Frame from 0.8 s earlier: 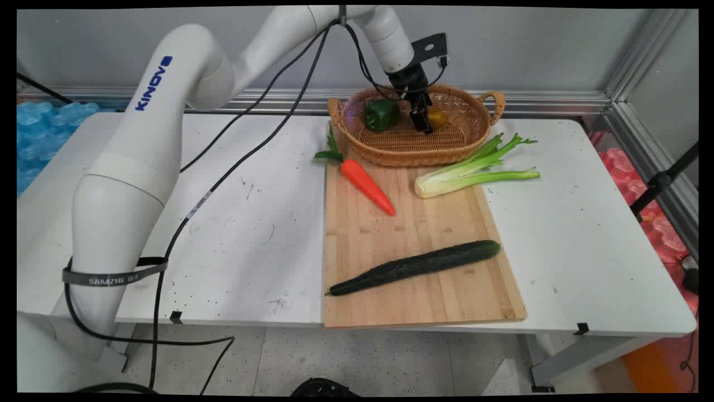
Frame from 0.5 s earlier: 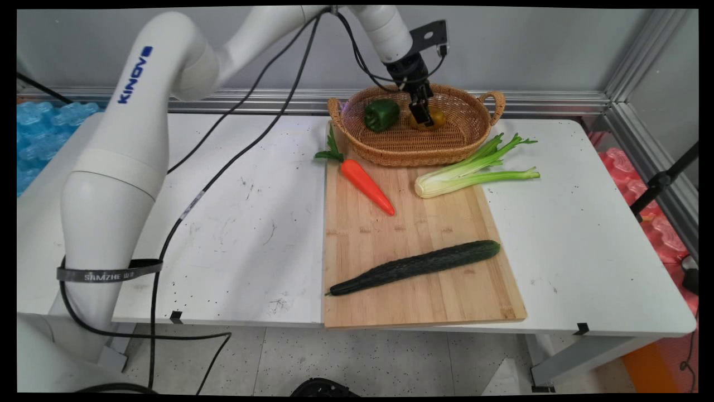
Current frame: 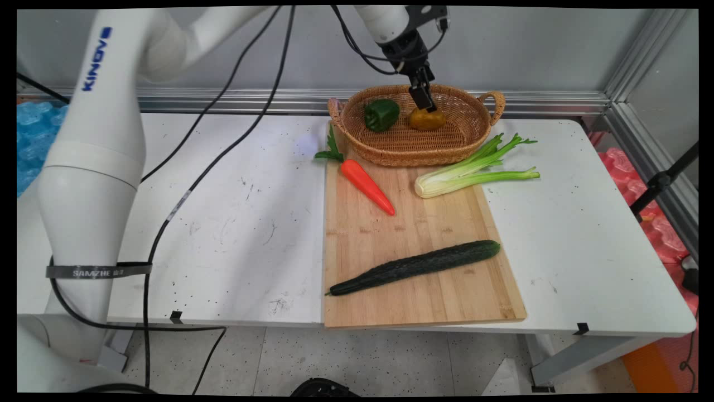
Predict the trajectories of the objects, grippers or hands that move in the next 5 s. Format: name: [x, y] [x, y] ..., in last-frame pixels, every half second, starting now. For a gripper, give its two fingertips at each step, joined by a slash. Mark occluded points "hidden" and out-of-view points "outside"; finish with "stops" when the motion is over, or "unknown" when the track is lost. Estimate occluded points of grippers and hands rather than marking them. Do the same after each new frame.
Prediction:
robot gripper: [431, 111]/[427, 98] [420, 105]/[417, 89] [386, 118]/[384, 95] [351, 132]/[350, 101] [316, 146]/[316, 108] [295, 176]/[296, 134] [312, 206]/[311, 161] [352, 233]/[346, 187] [388, 256]/[379, 210] [410, 274]/[400, 229] [422, 281]/[412, 243]

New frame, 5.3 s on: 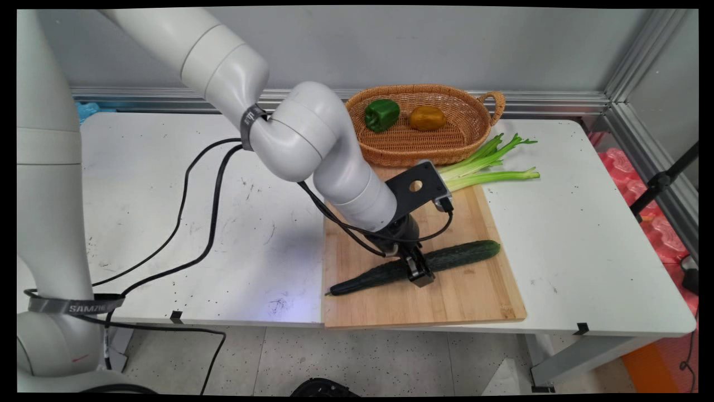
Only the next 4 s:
dark green cucumber: [416, 266] [414, 261] [415, 239] [412, 202] [406, 158] [400, 113] [401, 104] [404, 113] [407, 122]
robot gripper: [425, 283]/[415, 249] [420, 272]/[413, 252] [420, 249]/[413, 231] [418, 211]/[412, 193] [413, 166]/[408, 149] [409, 121]/[404, 105] [410, 111]/[406, 96] [415, 117]/[410, 104] [419, 124]/[415, 112]

